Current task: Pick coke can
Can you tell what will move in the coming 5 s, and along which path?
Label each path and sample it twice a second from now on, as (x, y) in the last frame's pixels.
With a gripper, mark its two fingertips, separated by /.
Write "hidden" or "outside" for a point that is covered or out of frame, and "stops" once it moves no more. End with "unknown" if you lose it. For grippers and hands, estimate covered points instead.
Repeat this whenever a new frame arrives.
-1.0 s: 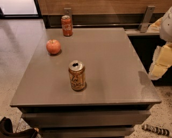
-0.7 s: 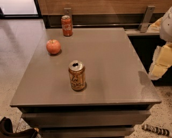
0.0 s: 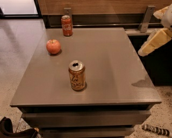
yellow-fingered robot gripper: (140, 53)/(154, 14) (125, 31)/(148, 2) (111, 17)/(139, 0) (108, 17)/(135, 0) (95, 21)/(119, 0) (86, 24)/(107, 6) (76, 26)/(96, 12) (73, 27)/(92, 14) (71, 27)/(91, 13) (65, 27)/(84, 14) (59, 27)/(78, 15)

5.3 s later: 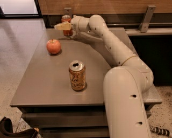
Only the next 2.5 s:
red coke can: (67, 26) (66, 26) (66, 26) (66, 24) (67, 18) (69, 12)
yellow-fingered robot gripper: (55, 27)/(74, 16) (58, 25)/(68, 18) (59, 23)/(65, 20) (58, 21)/(65, 18) (59, 15)/(66, 11) (60, 10)/(67, 5)

